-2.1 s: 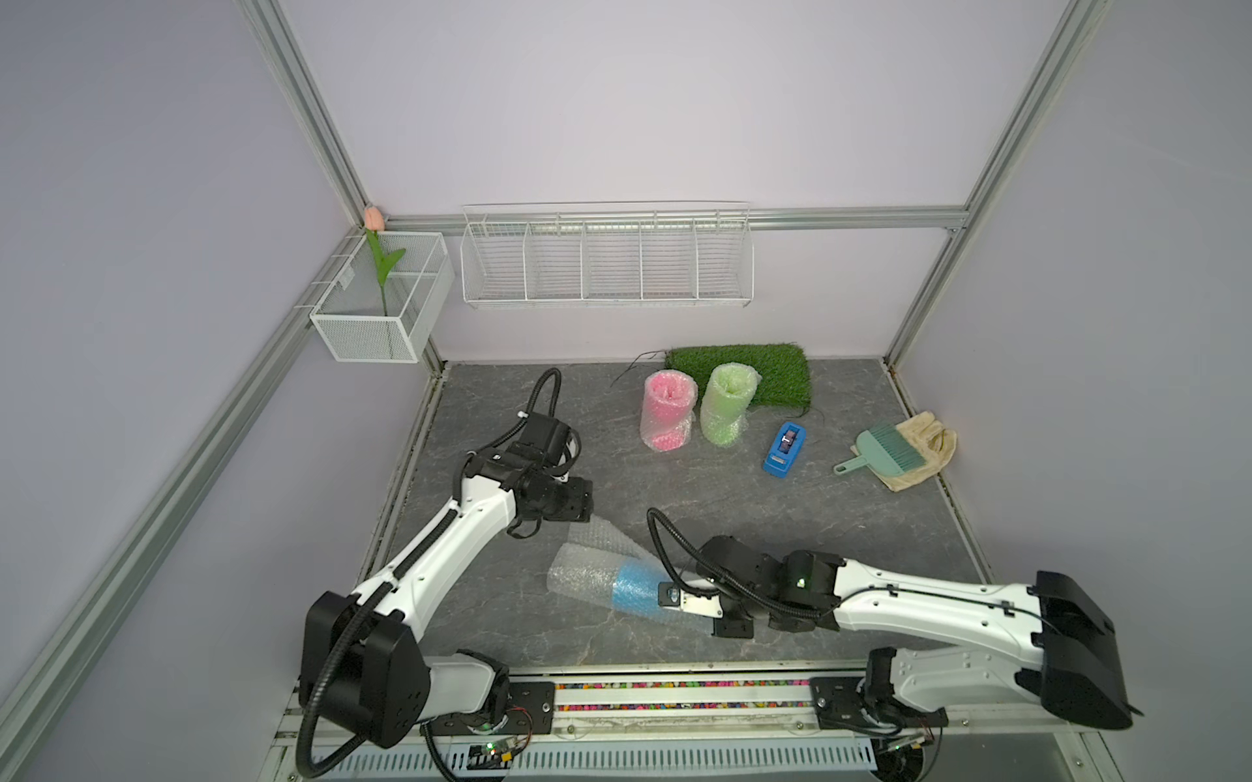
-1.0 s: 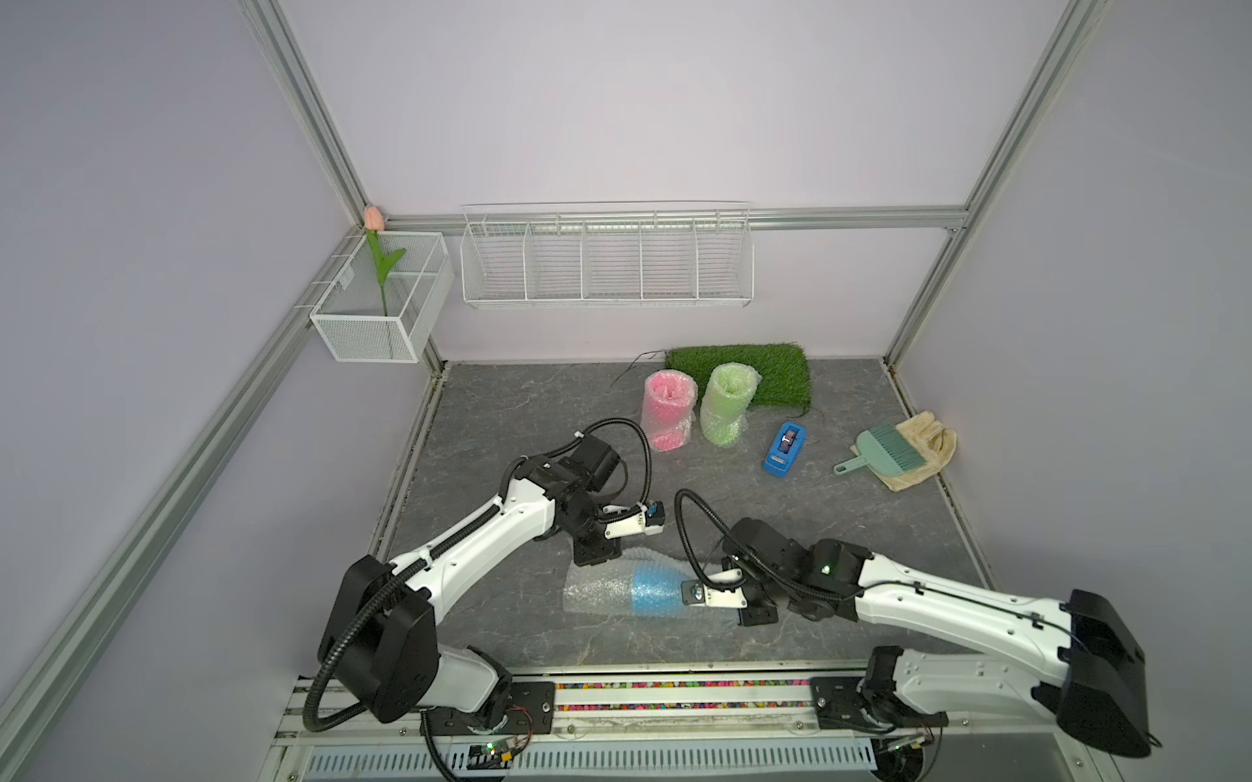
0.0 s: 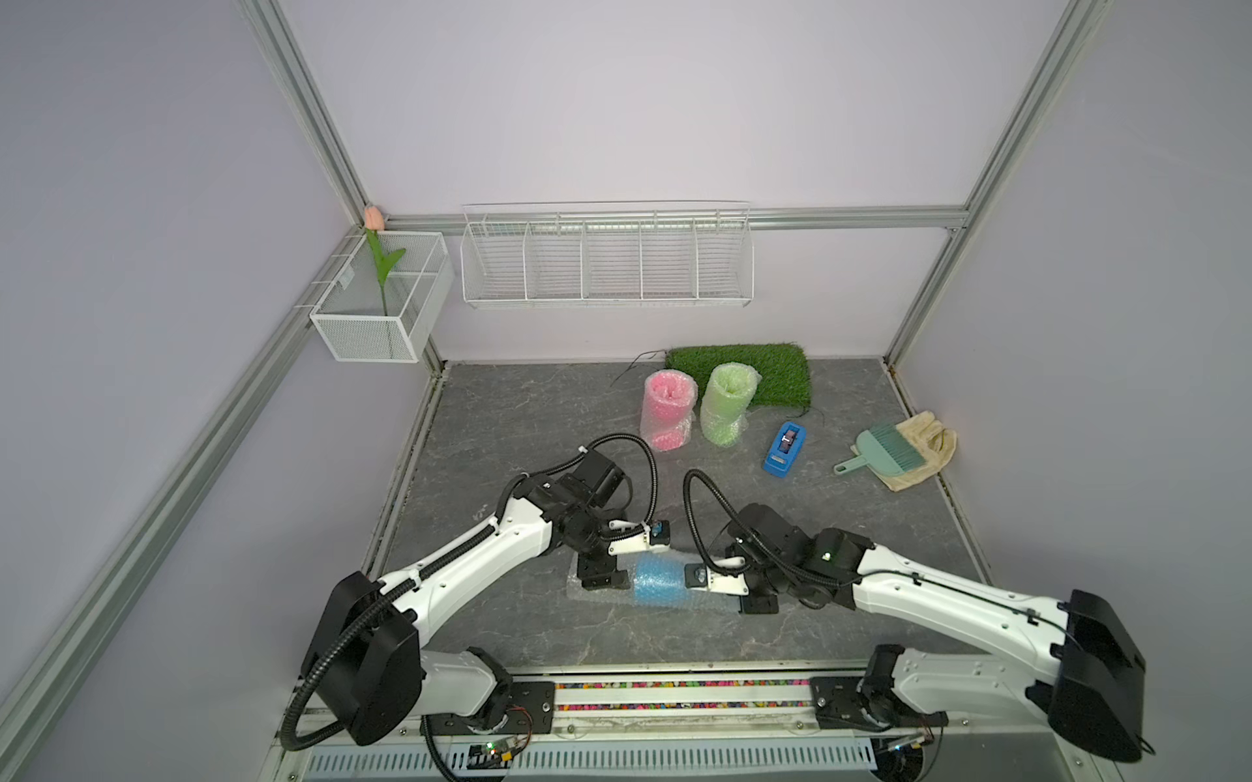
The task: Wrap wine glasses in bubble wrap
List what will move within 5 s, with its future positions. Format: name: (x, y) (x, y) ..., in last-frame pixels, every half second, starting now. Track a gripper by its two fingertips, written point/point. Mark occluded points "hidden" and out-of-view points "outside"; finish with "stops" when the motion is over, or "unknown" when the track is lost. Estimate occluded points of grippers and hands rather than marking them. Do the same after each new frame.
robot's left gripper: (627, 545)/(627, 587) (628, 565)/(628, 571) (612, 557)/(613, 560) stops
robot's right gripper: (718, 581)/(718, 579) (718, 581)/(718, 580) (721, 566)/(724, 542) (763, 468)/(783, 464) (786, 449)/(792, 458) (782, 448)/(786, 457) (778, 444)/(779, 447) (782, 440)/(782, 441) (775, 454)/(775, 455) (755, 502)/(756, 503) (736, 537)/(742, 547)

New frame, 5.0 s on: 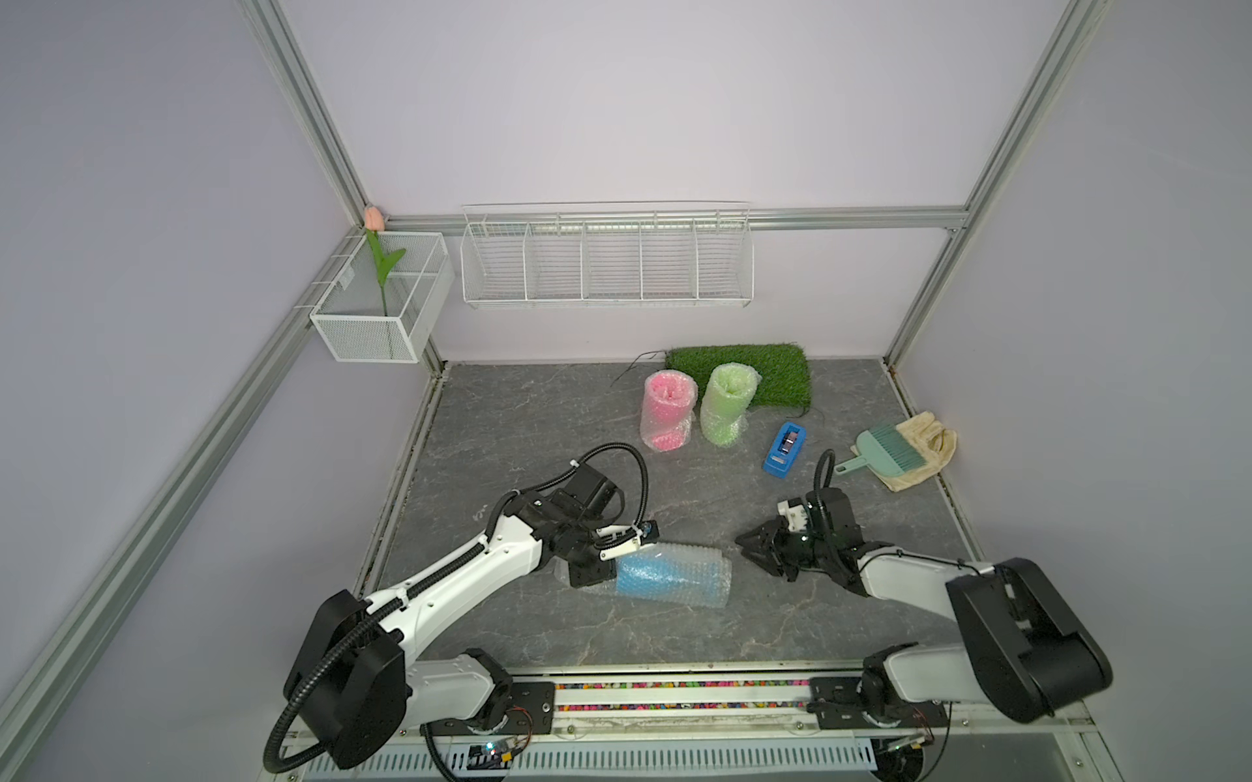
robot's right gripper: (736, 537)/(742, 547) (777, 487)/(785, 501) (770, 467)/(778, 479) (774, 464)/(774, 465) (775, 466)/(775, 467) (777, 479)/(778, 480) (783, 433)/(784, 433) (763, 449)/(764, 449) (722, 536)/(723, 535) (686, 560)/(687, 560) (673, 528)/(674, 528)

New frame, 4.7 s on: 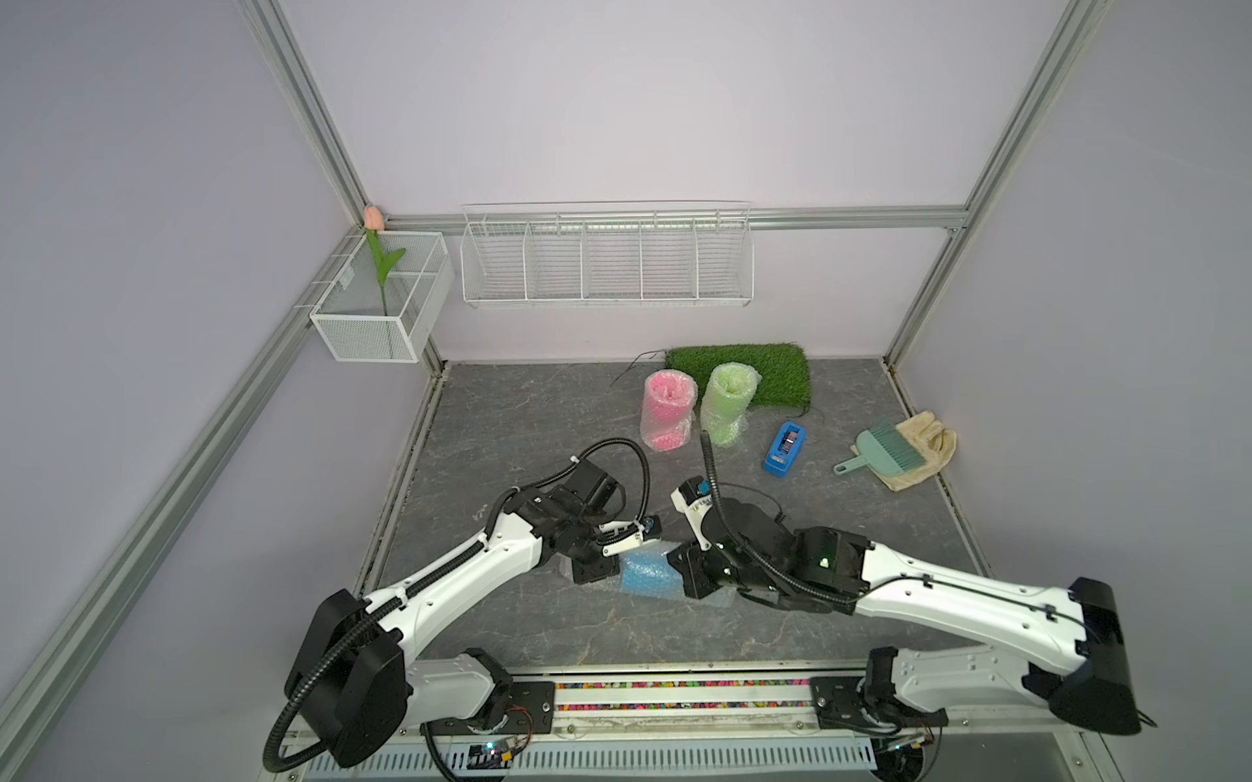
blue wine glass in bubble wrap: (653, 571) (655, 575) (657, 580) (657, 583) (657, 585) (656, 585) (654, 586) (655, 585) (655, 570) (659, 538) (658, 535)
robot's left gripper: (616, 560)/(616, 561) (617, 566)/(617, 568) (619, 570)/(619, 572) (620, 573)/(620, 575) (619, 573)/(619, 574) (619, 573)/(619, 574) (613, 577)/(614, 579) (615, 573)/(616, 576) (615, 525)/(622, 562) (578, 504)/(600, 559) (561, 502)/(593, 566)
robot's right gripper: (669, 555)/(670, 554) (674, 521)/(675, 521) (670, 532)/(671, 531) (685, 550)/(696, 546) (714, 544)/(743, 526) (699, 600)/(710, 557) (701, 597)/(703, 571) (701, 584)/(702, 581) (714, 564)/(714, 563) (727, 544)/(728, 542) (741, 542)/(741, 540)

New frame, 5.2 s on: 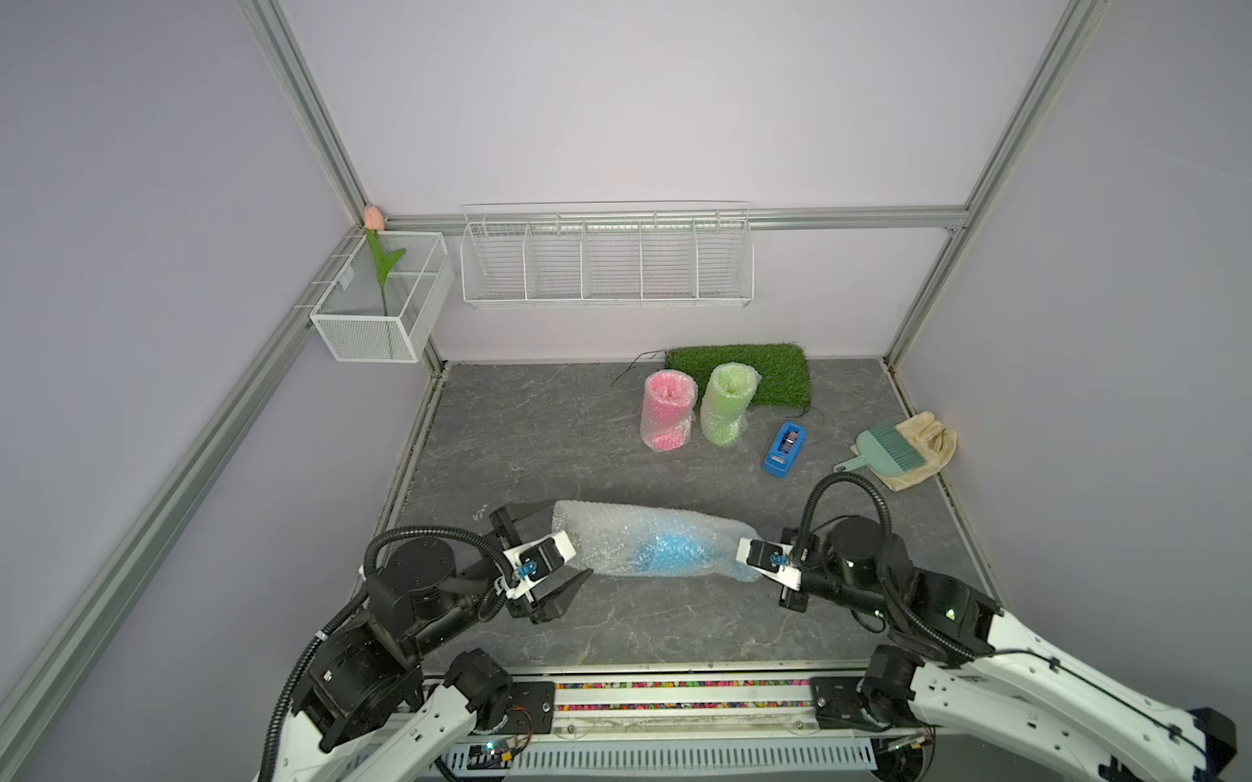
blue wine glass in bubble wrap: (655, 542) (655, 565) (644, 566) (633, 567) (636, 565) (643, 564) stops
robot's left gripper: (557, 500)/(590, 566) (568, 532)/(585, 581) (578, 561)/(579, 563) (608, 545)/(608, 547) (633, 534)/(633, 536) (649, 550)/(649, 551) (652, 559)/(652, 560) (650, 551)/(652, 563) (642, 508)/(651, 528) (594, 522)/(617, 525) (607, 548)/(623, 547)
robot's right gripper: (740, 551)/(740, 549) (741, 565)/(741, 563) (713, 568)/(713, 566) (661, 573)/(662, 571) stops

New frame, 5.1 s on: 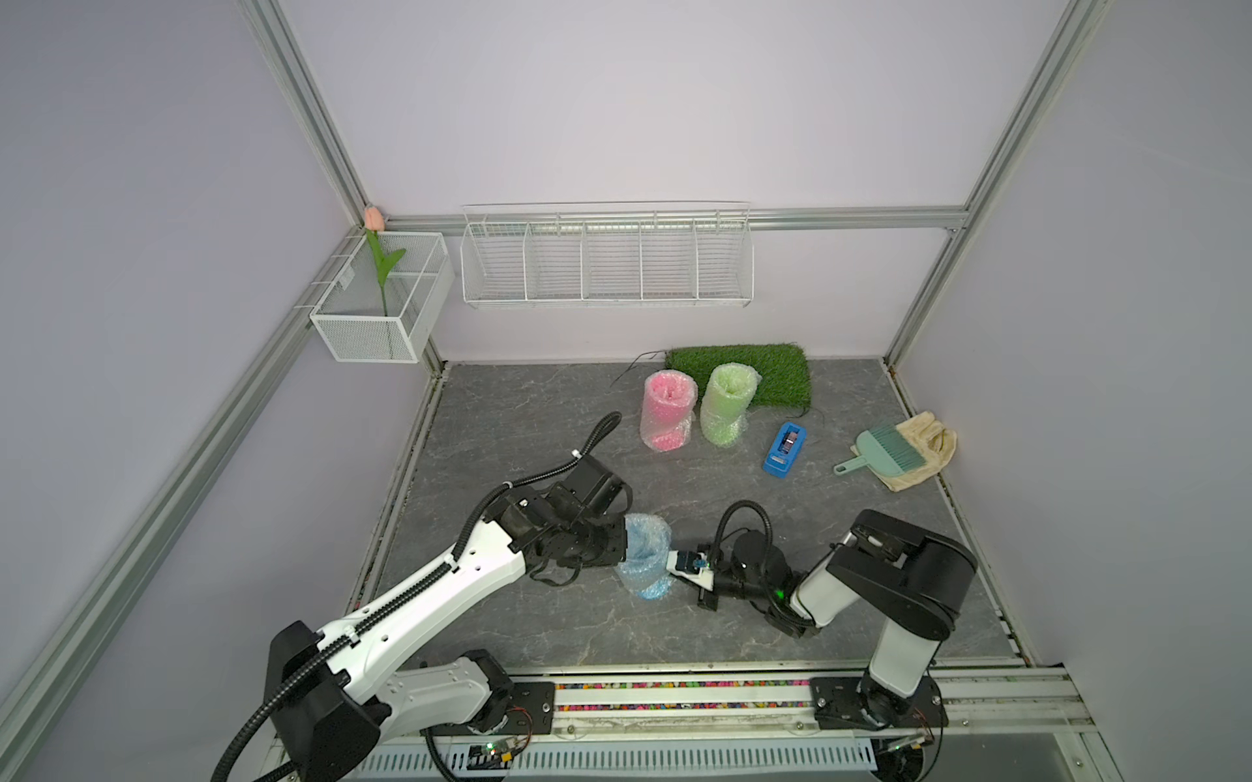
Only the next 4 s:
blue wine glass in bubble wrap: (644, 557) (630, 528) (601, 443) (599, 424) (605, 421) stops
robot's left gripper: (612, 550)/(621, 549) (594, 519)/(596, 519) (569, 432)/(570, 432) (584, 399)/(585, 399) (584, 400)/(598, 402) (552, 366)/(588, 370) (479, 462)/(532, 459) (479, 473)/(528, 468) (475, 463)/(523, 457)
robot's right gripper: (662, 565)/(662, 564) (665, 570)/(671, 547) (676, 562)/(682, 539) (689, 566)/(696, 544) (693, 565)/(701, 542) (715, 517)/(741, 481) (810, 470)/(855, 461) (817, 477)/(860, 477) (817, 464)/(859, 465)

